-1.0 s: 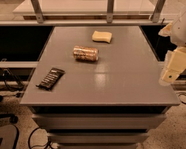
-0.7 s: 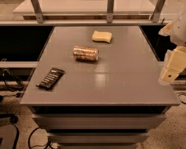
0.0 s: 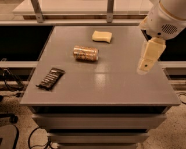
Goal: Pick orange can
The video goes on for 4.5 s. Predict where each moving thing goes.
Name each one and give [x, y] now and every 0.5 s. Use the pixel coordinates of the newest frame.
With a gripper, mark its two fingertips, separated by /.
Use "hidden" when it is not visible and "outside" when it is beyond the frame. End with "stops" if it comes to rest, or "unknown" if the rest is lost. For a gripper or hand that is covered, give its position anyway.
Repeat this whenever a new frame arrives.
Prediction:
orange can: [86, 54] [86, 54] [86, 54] [86, 54] [86, 54] [86, 54] [86, 53] [85, 52] [85, 47] [84, 42]
robot gripper: [142, 73]/[142, 56] [123, 68]/[124, 51] [105, 62]/[105, 47] [94, 62]/[95, 46] [87, 63]/[89, 47] [85, 63]/[87, 48] [85, 60]/[86, 49] [85, 56]/[86, 49] [85, 52]/[87, 45] [84, 46]/[86, 39]

